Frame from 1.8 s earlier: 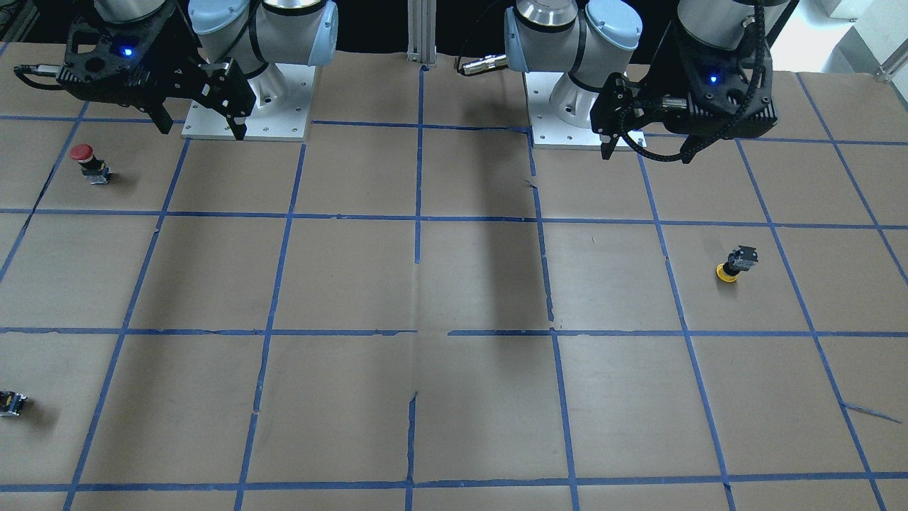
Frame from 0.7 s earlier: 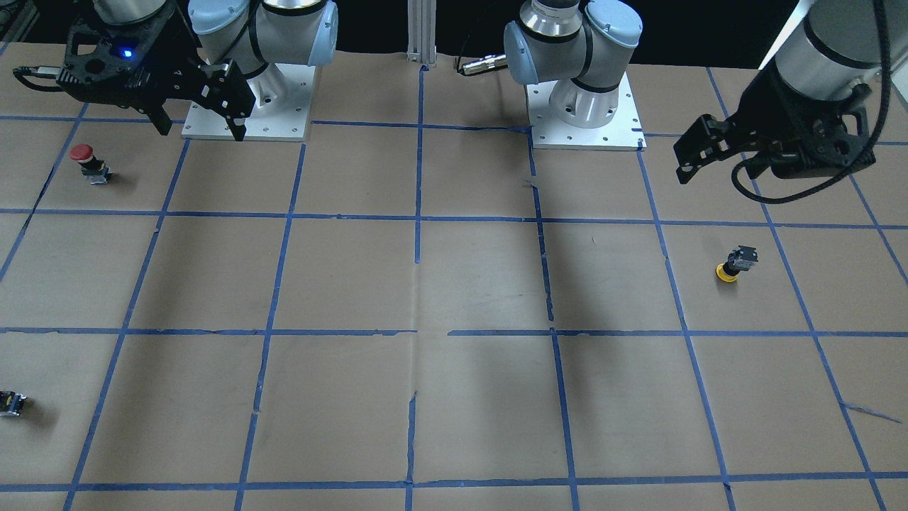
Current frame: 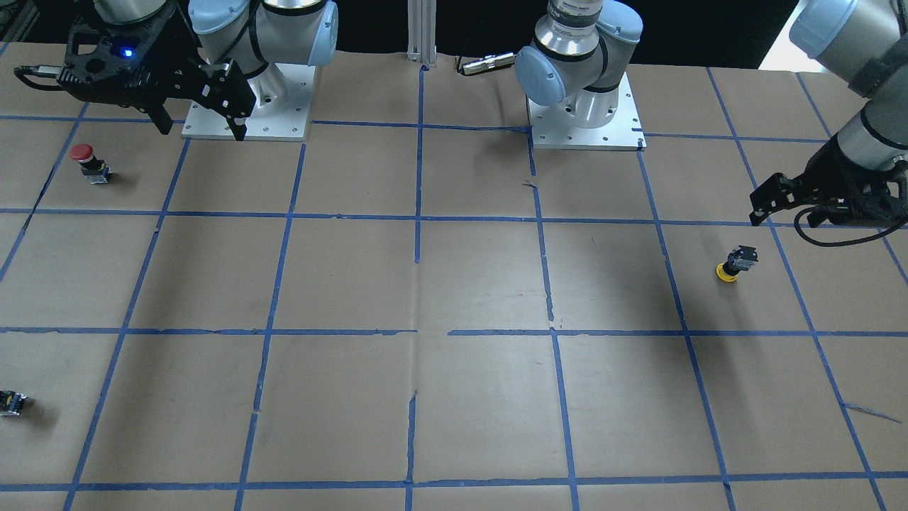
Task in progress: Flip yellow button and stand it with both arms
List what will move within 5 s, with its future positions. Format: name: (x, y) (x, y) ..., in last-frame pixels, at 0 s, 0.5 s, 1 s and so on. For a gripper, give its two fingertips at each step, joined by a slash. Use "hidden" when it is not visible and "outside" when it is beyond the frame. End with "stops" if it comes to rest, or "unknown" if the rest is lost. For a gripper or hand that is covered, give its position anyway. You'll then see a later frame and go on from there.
yellow push button: (736, 264) (736, 264) (736, 264) (736, 264) (736, 264) (738, 265) (742, 266) (690, 261) (607, 252) (524, 242) (470, 198)
robot's left gripper: (807, 222)/(753, 221) (783, 248)/(736, 242) (764, 255)/(719, 247) (760, 259)/(721, 251) (760, 260)/(724, 253) (758, 263)/(722, 256) (753, 264)/(732, 260) (746, 258)/(725, 253) (684, 264)/(664, 259) (547, 248)/(529, 241) (472, 199)/(459, 185)
robot's right gripper: (240, 137)/(173, 131) (241, 149)/(174, 142) (261, 154)/(204, 140) (284, 164)/(245, 139) (311, 160)/(280, 132) (327, 151)/(299, 125) (334, 147)/(306, 122) (342, 144)/(313, 118) (346, 141)/(322, 115) (360, 127)/(348, 95) (325, 143)/(327, 102)

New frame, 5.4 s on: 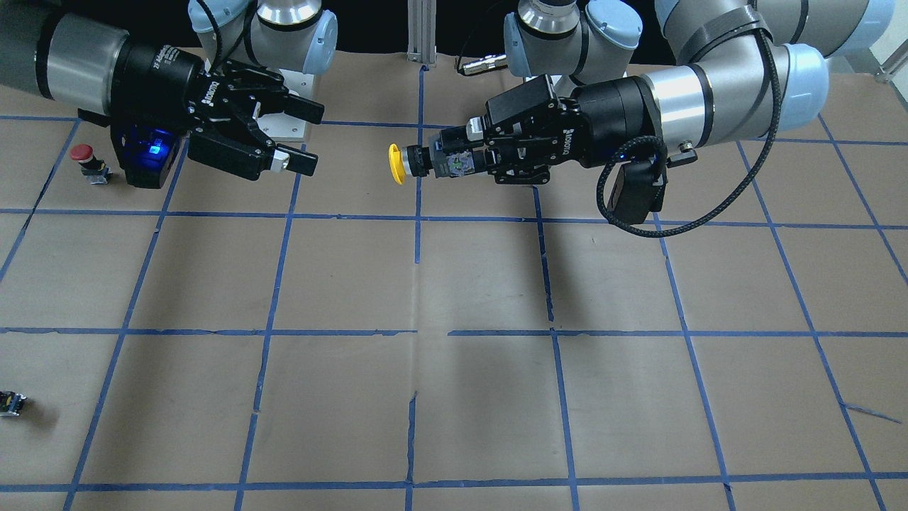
yellow push button: (431, 160) (418, 137) (407, 124) (398, 114) (397, 110) (395, 105) (387, 107) (350, 133) (313, 160) (269, 185) (185, 204)
robot's left gripper: (445, 166)/(439, 144) (429, 143)/(428, 119) (409, 126)/(408, 100) (407, 125)/(405, 98) (407, 119)/(406, 91) (407, 119)/(406, 91) (407, 119)/(406, 91) (419, 132)/(419, 70) (426, 153)/(424, 96) (452, 224)/(431, 190) (511, 277)/(473, 263)
robot's right gripper: (317, 163)/(324, 116) (335, 162)/(345, 109) (364, 166)/(372, 112) (366, 155)/(374, 103) (369, 141)/(376, 93) (379, 129)/(382, 106) (378, 123)/(381, 101) (372, 129)/(375, 108) (301, 175)/(307, 156) (262, 200)/(258, 189) (169, 200)/(150, 203)

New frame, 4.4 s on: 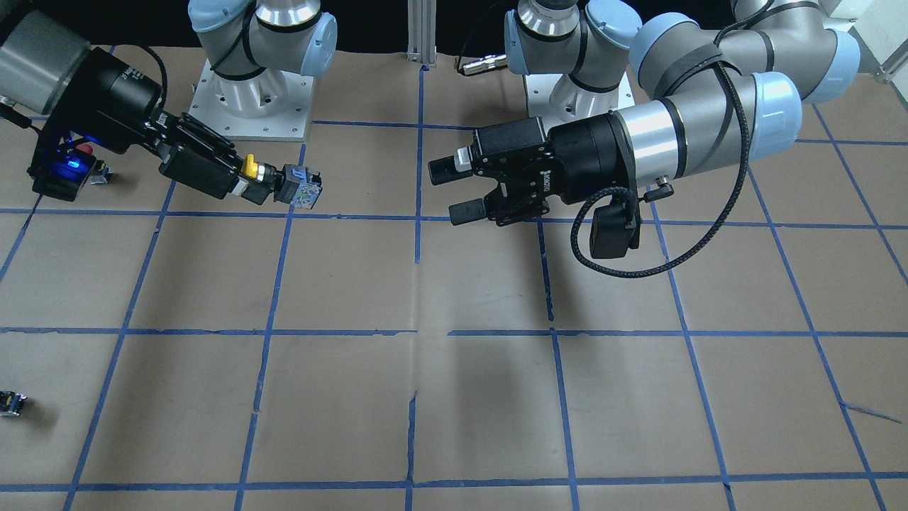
yellow push button: (282, 182) (198, 201) (114, 221) (47, 240) (37, 258) (39, 262) (48, 265) (55, 267) stops
robot's left gripper: (448, 215)/(429, 177) (499, 271)/(463, 254) (578, 284)/(529, 286) (654, 252)/(593, 260) (670, 227)/(603, 232) (667, 230)/(601, 233) (672, 229)/(605, 233) stops
robot's right gripper: (269, 198)/(266, 186) (185, 202)/(167, 203) (100, 209)/(77, 221) (63, 232)/(42, 249) (51, 248)/(34, 267) (54, 251)/(41, 269) (64, 254)/(55, 273) (70, 254)/(61, 274) (71, 242)/(51, 284) (59, 208)/(21, 254) (82, 180)/(18, 210)

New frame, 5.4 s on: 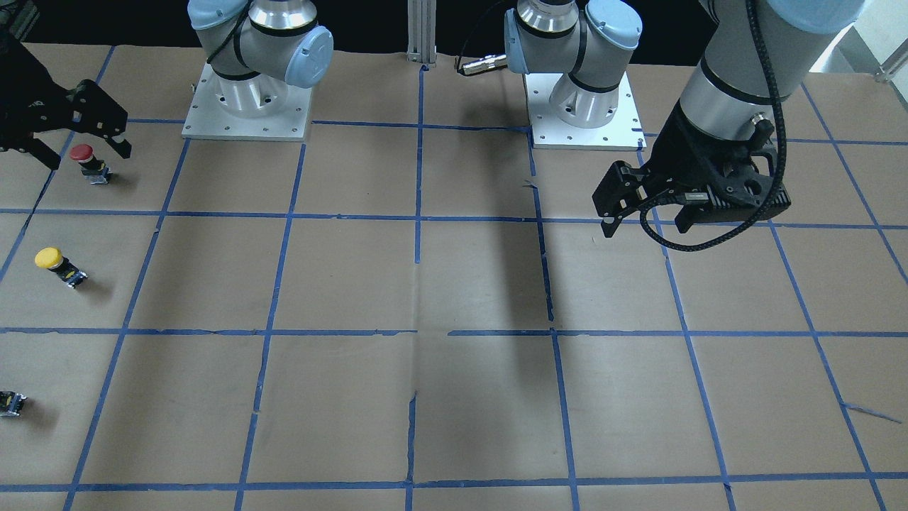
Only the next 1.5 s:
robot's left gripper: (675, 228)/(609, 232) (673, 227)/(607, 231) (672, 215)/(605, 218) (674, 211)/(606, 214)
robot's right gripper: (129, 155)/(64, 164) (215, 121)/(150, 113) (237, 116)/(171, 104) (243, 116)/(178, 104)

